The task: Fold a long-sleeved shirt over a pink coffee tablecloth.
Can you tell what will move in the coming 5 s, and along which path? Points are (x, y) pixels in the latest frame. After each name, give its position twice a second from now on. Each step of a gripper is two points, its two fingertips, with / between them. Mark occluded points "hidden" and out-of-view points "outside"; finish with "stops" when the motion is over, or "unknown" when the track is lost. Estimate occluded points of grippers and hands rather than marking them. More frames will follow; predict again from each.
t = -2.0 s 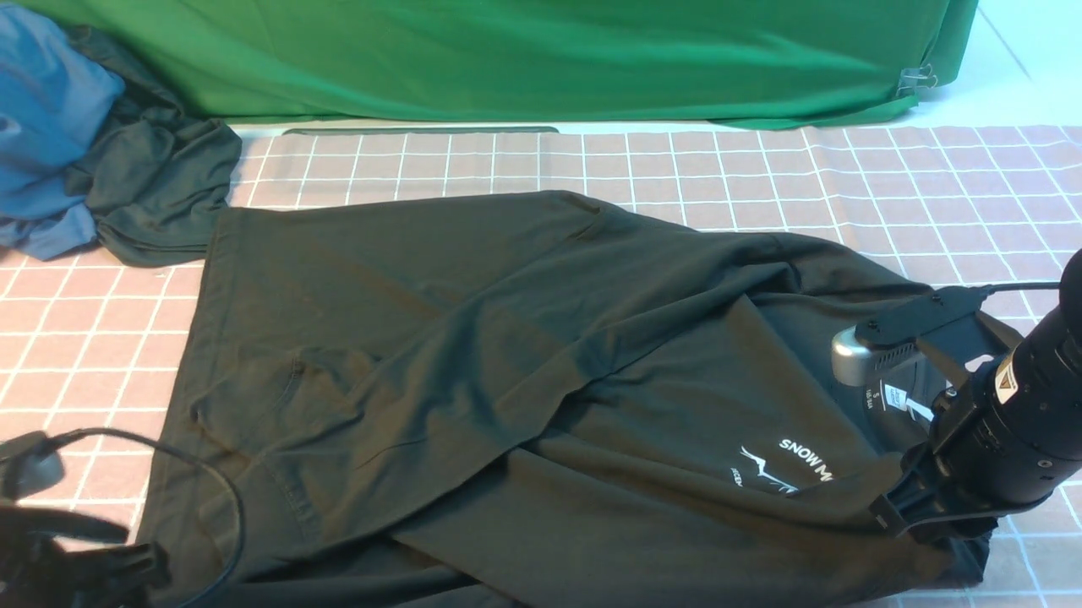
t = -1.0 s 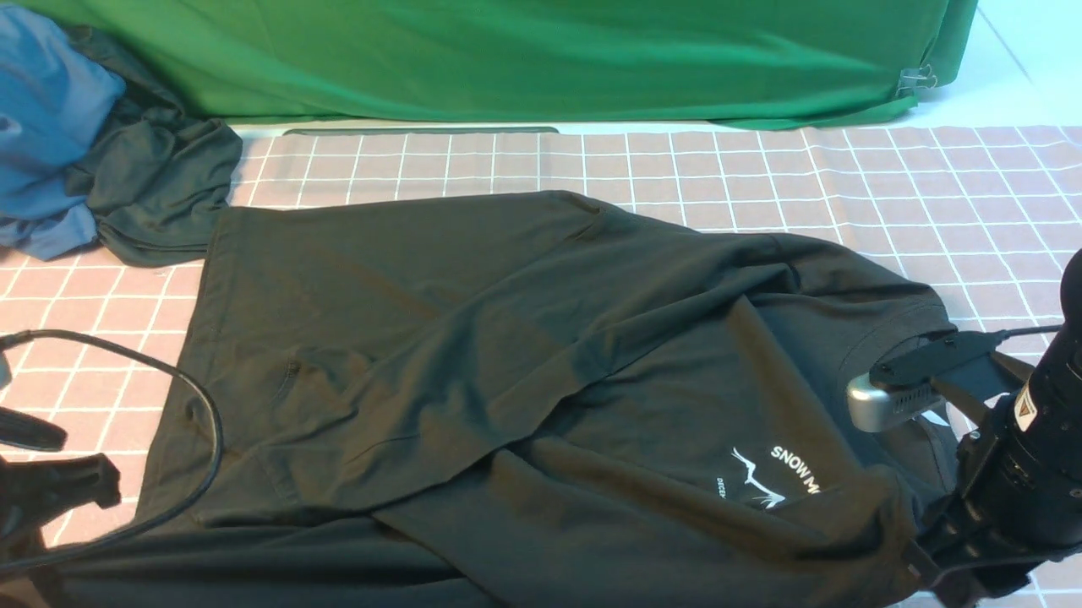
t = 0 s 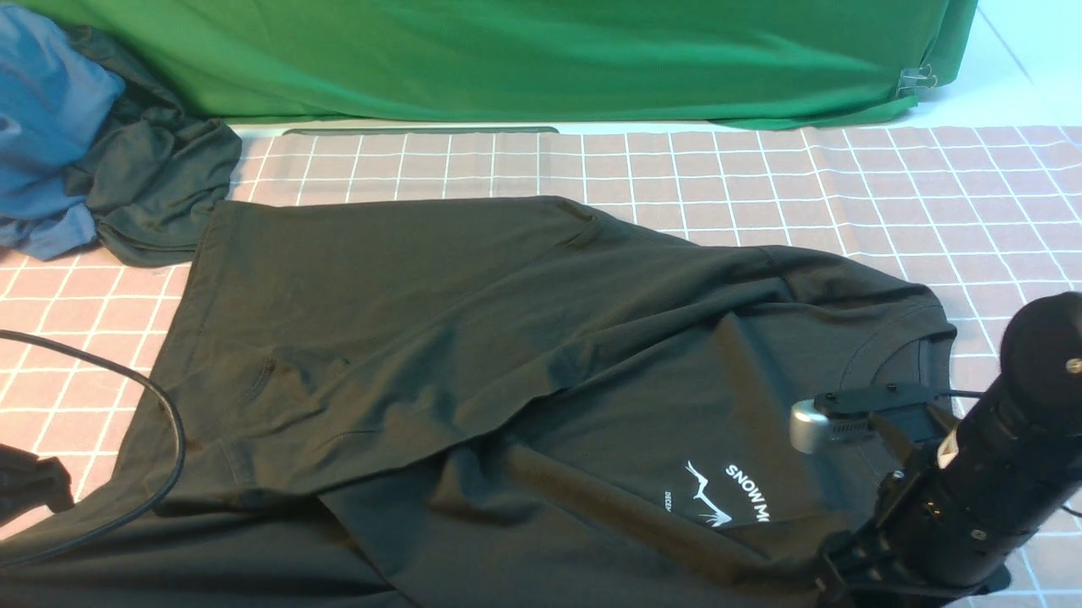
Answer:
dark long-sleeved shirt: (516, 427) (516, 419) (519, 380) (537, 353) (538, 329) (533, 314) (535, 309) stops
robot's left gripper: outside outside outside (59, 358)/(64, 356) (140, 259)/(144, 257) (167, 220)/(170, 218) (165, 185)/(177, 178) (157, 191)/(183, 178) (348, 209)/(349, 209) (537, 261)/(539, 261) (555, 302)/(557, 302)
robot's right gripper: outside (865, 597)/(872, 594) (900, 432)/(907, 430) (874, 349)/(880, 348) (849, 274)/(856, 273) (817, 247)/(823, 247) (798, 223)/(837, 218) (748, 130)/(753, 129) (676, 138)/(680, 136) (749, 75)/(753, 73) (772, 57)/(776, 56)

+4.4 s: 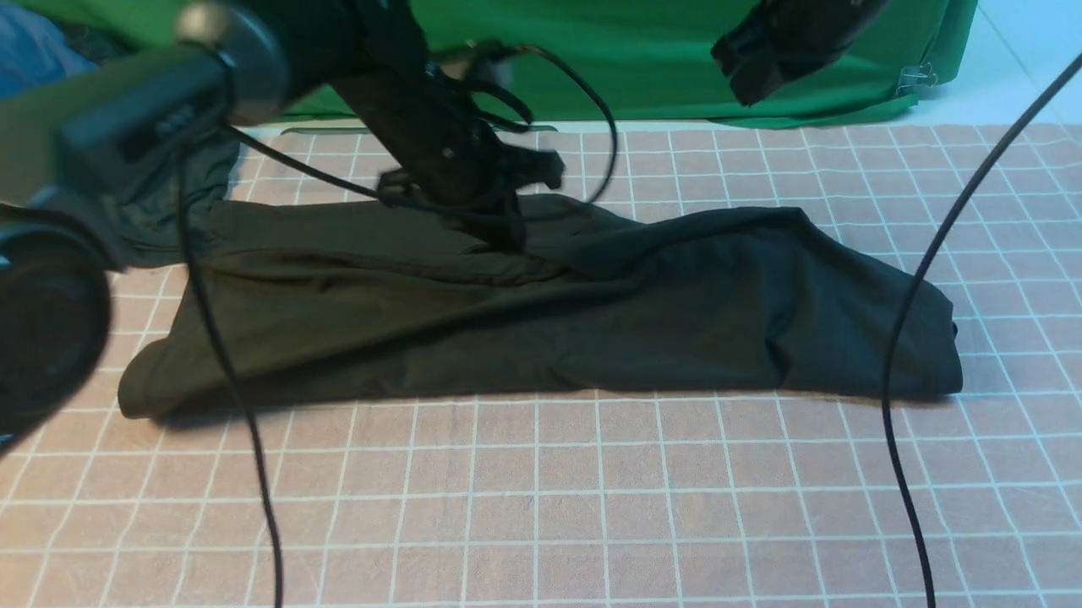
robot's left gripper: (520, 243)/(521, 243) (556, 286)/(557, 286) (561, 248)/(563, 248) (542, 201)/(544, 201) (614, 257)/(615, 257) (569, 176)/(570, 176) (270, 113)/(272, 112) (152, 436)/(157, 434) (135, 400)/(200, 372) (139, 373)/(209, 343) (180, 386)/(185, 384)
robot's right gripper: (739, 93)/(743, 91) (771, 58)/(775, 56) (772, 57)/(776, 56) (766, 57)/(770, 56) (766, 57)/(770, 56) (764, 51)/(768, 50) (933, 151)/(938, 149) (981, 259)/(986, 259) (975, 253)/(980, 252) (983, 260)/(1014, 255) (931, 333)/(995, 324)

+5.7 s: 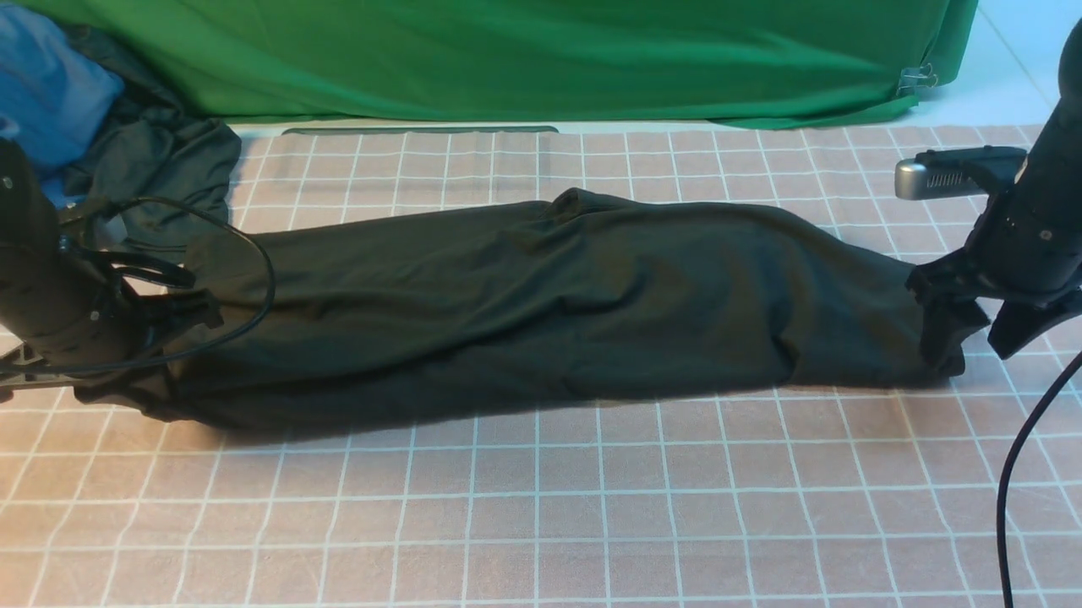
dark long-sleeved shirt: (538, 311) (542, 321) (558, 386) (557, 485) stops
robot's left gripper: (161, 399)/(168, 397) (164, 399)/(171, 396) (117, 462)/(124, 460) (96, 571)/(104, 568) (6, 550)/(94, 524) (128, 394)/(211, 372) (198, 381)/(269, 388) (214, 418)/(273, 427) (251, 401)/(253, 401) (253, 410)/(260, 411) (202, 406)/(259, 433)
robot's right gripper: (928, 360)/(993, 351) (919, 375)/(945, 371) (1034, 480)/(1044, 478) outside outside (1070, 546)/outside (1066, 540)/outside (1052, 532)/outside (1051, 532)/outside (1042, 523)/outside (1026, 502)/outside

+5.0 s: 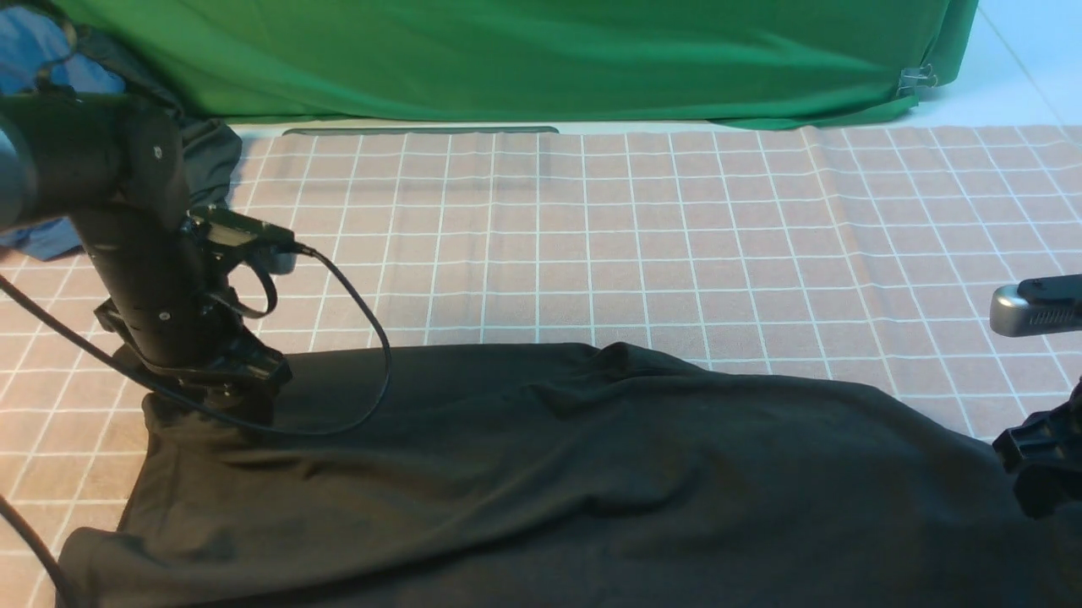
robot's left gripper: (203, 406)/(260, 432) (212, 443)/(236, 456) (174, 444)/(224, 479) (194, 436)/(215, 459) (201, 365)/(203, 368) (219, 337)/(222, 339) (212, 358)/(215, 360) (203, 367)/(206, 369) (203, 367)/(206, 369) (195, 364)/(198, 366) (199, 341)/(202, 343)
robot's right gripper: (1027, 502)/outside (1019, 492)/(1079, 485) (1000, 491)/(1057, 483) (983, 483)/(1038, 476) (982, 481)/(1037, 474) (978, 474)/(1032, 467) (763, 346)/(799, 318) (649, 393)/(673, 353) (660, 396)/(675, 366) (686, 376)/(688, 372) (670, 320)/(672, 315)

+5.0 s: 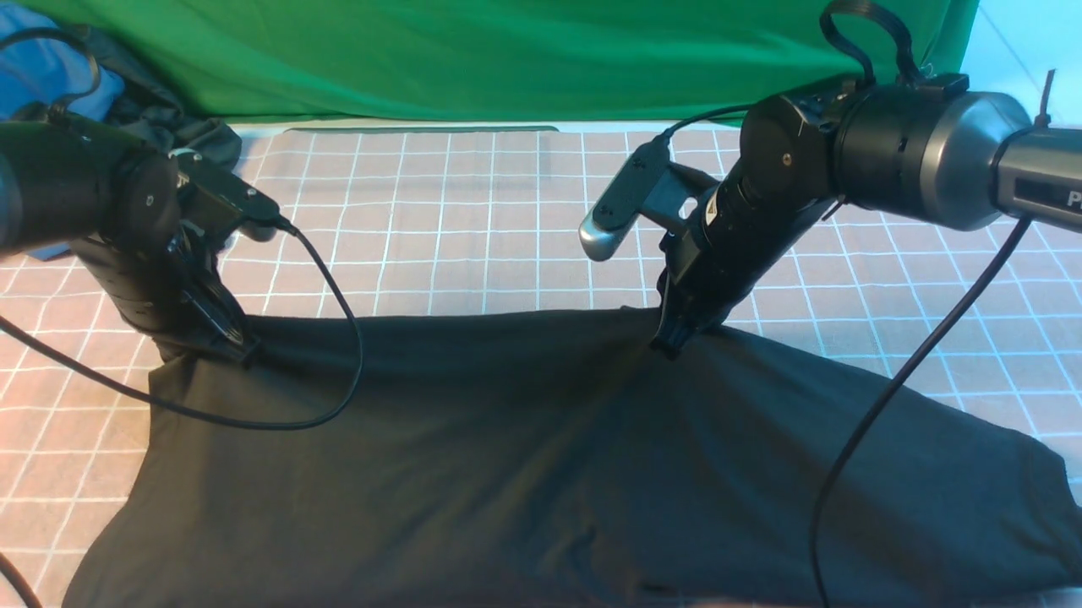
dark long-sleeved shirt: (549, 469) (549, 472) (549, 473) (549, 474) (549, 475) (549, 476) (549, 476) (549, 476) (546, 476) (579, 478) (610, 467)
robot's left gripper: (200, 339)/(203, 341) (201, 319)/(218, 331) (169, 306)/(188, 307) (264, 525)/(266, 524) (242, 532)/(244, 532) (240, 533)/(242, 532) (216, 536)/(218, 535) (188, 472)/(190, 471) (186, 472)/(188, 471) (186, 472)/(188, 472) (186, 463)/(189, 463)
robot's right gripper: (670, 320)/(672, 316) (655, 304)/(663, 291) (715, 225)/(722, 217) (687, 441)/(691, 438) (643, 546)/(646, 542) (778, 589)/(781, 585) (985, 432)/(994, 428) (1024, 498)/outside (982, 511)/(1068, 513) (1044, 510)/(1061, 509) outside

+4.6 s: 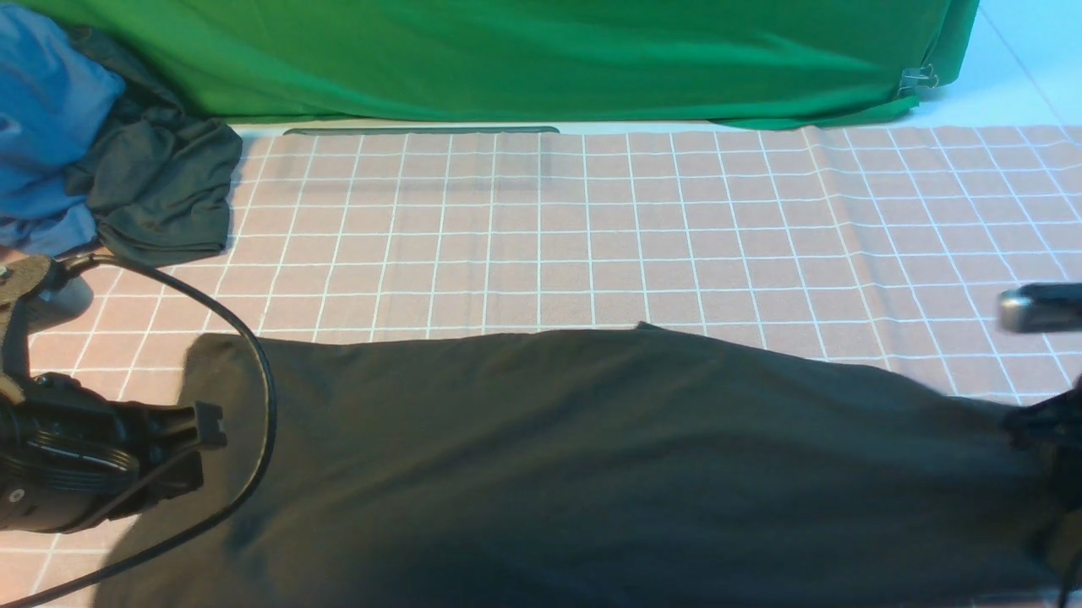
dark long-sleeved shirt: (583, 478) (614, 465) (597, 454) (546, 456) (513, 460) (498, 462) (495, 470) stops
robot's left gripper: (186, 473)/(188, 472) (186, 461)/(189, 460) (189, 455)/(191, 455) (189, 451)/(191, 450) (189, 451)/(191, 450) (171, 452)/(173, 452) (153, 447)/(155, 446) stops
robot's right gripper: (1065, 501)/outside outside (871, 204)/(889, 205) (607, 259)/(625, 260) (438, 332)/(456, 333) (337, 387)/(356, 386) (309, 433)/(328, 431) (248, 448)/(323, 429) (464, 283)/(514, 246) (511, 389)/(534, 338) (525, 419)/(541, 376)

